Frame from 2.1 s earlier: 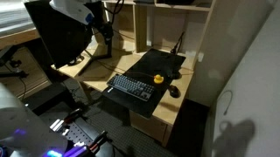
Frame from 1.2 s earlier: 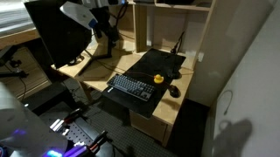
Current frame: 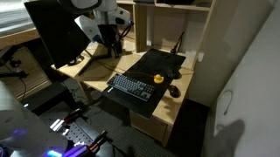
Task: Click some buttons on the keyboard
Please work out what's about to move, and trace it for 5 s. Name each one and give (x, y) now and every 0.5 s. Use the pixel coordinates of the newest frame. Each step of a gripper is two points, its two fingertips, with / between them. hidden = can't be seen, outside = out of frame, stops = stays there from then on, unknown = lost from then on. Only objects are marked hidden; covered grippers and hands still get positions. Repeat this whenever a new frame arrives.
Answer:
gripper: (118, 57)/(109, 48) (117, 58)/(108, 48) (112, 63)/(104, 54) (112, 64)/(104, 55) (117, 80)/(110, 72) (119, 80)/(112, 72) (112, 83)/(106, 74) (110, 83)/(104, 74) (115, 88)/(111, 80) (116, 89)/(113, 81) (115, 94)/(113, 86)

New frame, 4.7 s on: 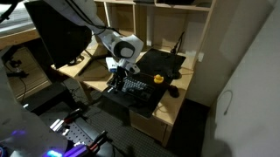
gripper: (115, 93)/(113, 85) (117, 93)/(114, 85) (120, 94)/(118, 86) (124, 93)/(122, 85) (124, 93)/(122, 85) (123, 94)/(122, 85) (122, 95)/(121, 86) (121, 95)/(120, 86) (121, 94)/(120, 86) (115, 96)/(115, 88) (119, 95)/(119, 86)

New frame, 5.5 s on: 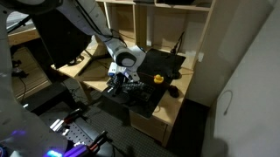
gripper: (114, 96)/(115, 88) (118, 93)/(120, 85) (115, 95)/(118, 87) (112, 96)/(116, 88) (112, 96)/(116, 88) (113, 96)/(116, 88) (116, 98)/(121, 90) (116, 97)/(121, 89) (116, 95)/(121, 87) stops

